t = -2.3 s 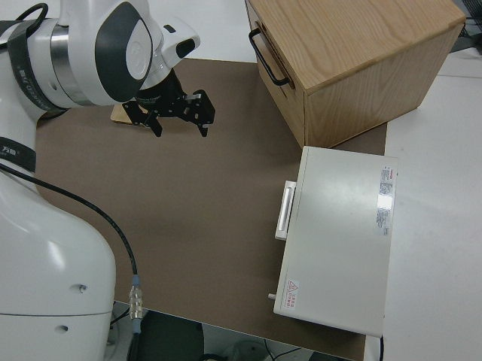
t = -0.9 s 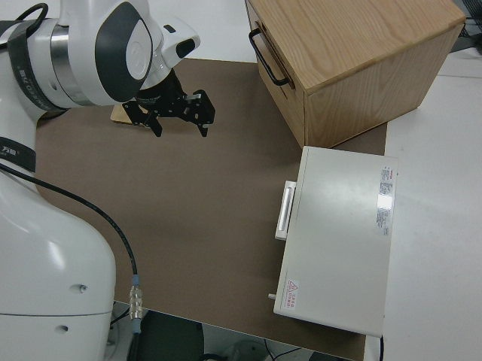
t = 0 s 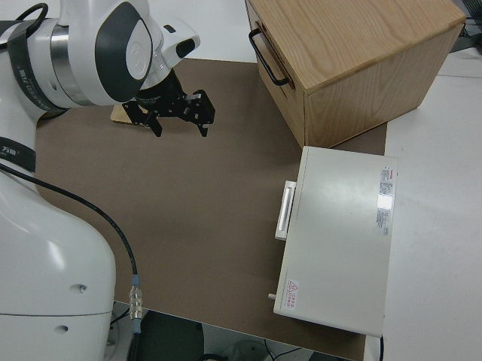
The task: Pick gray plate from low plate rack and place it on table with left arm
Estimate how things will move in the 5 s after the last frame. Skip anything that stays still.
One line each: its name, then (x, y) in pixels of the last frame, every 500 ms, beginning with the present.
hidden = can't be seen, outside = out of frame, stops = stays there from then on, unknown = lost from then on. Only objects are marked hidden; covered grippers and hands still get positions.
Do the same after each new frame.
gray plate: hidden hidden hidden hidden hidden (27, 173) (33, 179) (35, 181) stops

